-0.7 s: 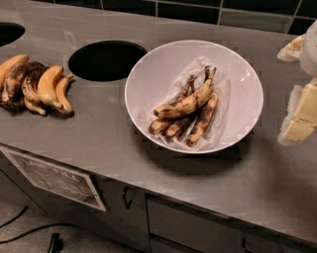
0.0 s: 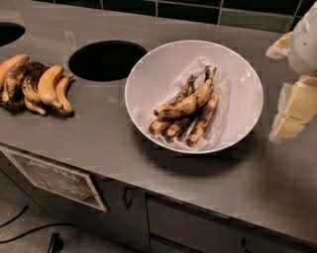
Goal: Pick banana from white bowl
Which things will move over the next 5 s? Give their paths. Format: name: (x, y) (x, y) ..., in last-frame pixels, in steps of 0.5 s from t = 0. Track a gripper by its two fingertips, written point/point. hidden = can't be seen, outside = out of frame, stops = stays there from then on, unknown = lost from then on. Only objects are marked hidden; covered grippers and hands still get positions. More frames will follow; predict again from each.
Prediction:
robot gripper: (269, 54)/(277, 140) (247, 55)/(262, 141) (224, 57)/(248, 142) (205, 58)/(234, 142) (193, 60)/(222, 139) (183, 61)/(212, 135) (178, 62)/(208, 133) (178, 69)/(206, 137) (178, 72)/(205, 137) (175, 75)/(200, 132) (174, 76)/(196, 129)

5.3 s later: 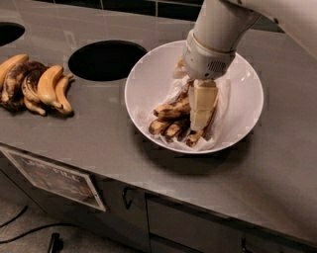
brown-spotted yellow banana: (189, 101) (189, 101) (189, 101) (189, 101) (189, 101) (189, 101) (189, 102) (189, 103) (189, 104) (190, 98) (193, 92)
robot gripper: (176, 76)/(197, 129) (177, 80)/(196, 128) (178, 84)/(195, 127) (179, 87)/(195, 127) (179, 91)/(193, 126) (180, 94)/(191, 124) (182, 97)/(189, 120) (183, 98)/(188, 117) (183, 99)/(188, 117) (181, 92)/(186, 110) (183, 85)/(187, 105)

